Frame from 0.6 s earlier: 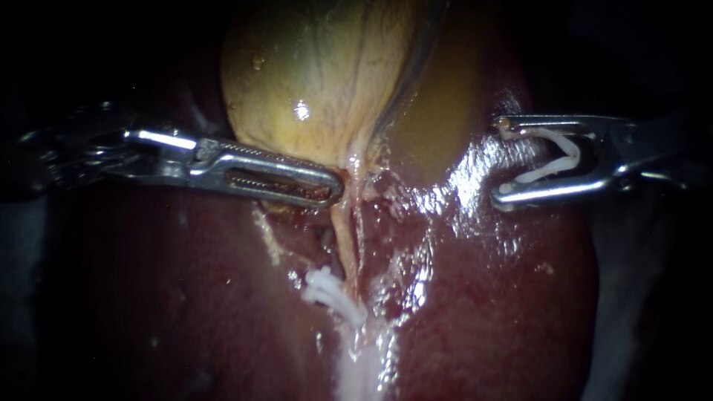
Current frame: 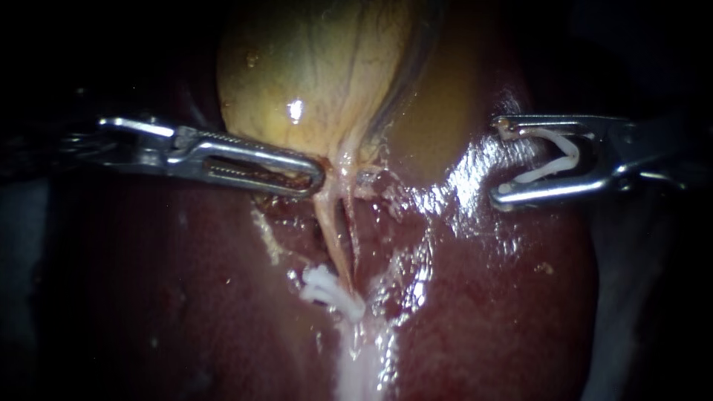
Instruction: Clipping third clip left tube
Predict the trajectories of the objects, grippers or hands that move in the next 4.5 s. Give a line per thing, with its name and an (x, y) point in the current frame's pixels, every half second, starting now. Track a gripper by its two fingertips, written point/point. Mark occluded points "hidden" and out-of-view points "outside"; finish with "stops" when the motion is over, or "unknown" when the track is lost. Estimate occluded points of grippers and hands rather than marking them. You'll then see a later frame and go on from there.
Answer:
white surgical clip: (546, 157) (530, 170) (513, 182) (444, 219) (390, 236) (345, 245) (313, 244) (287, 250) (291, 222) (287, 217)
tan cystic duct tube: (333, 236) (318, 232) (304, 227) (301, 226) (301, 226) (299, 227) (296, 227) (290, 229) (301, 223) (301, 224)
pair of closed white clips: (332, 292) (325, 285) (318, 279) (316, 277) (316, 277) (317, 280) (317, 280) (315, 282) (319, 272) (318, 268)
left gripper: (323, 179)/(321, 172) (301, 173)/(299, 165) (279, 167)/(277, 158) (274, 166)/(273, 157) (274, 166)/(273, 157) (275, 167)/(274, 158) (280, 169)/(278, 160) stops
right gripper: (497, 124)/(494, 199) (480, 136)/(477, 213) (462, 148)/(460, 226) (398, 186)/(389, 264) (346, 202)/(336, 278) (308, 214)/(290, 290) (284, 215)/(264, 283) (257, 227)/(237, 290) (253, 204)/(239, 254) (244, 206)/(237, 234)

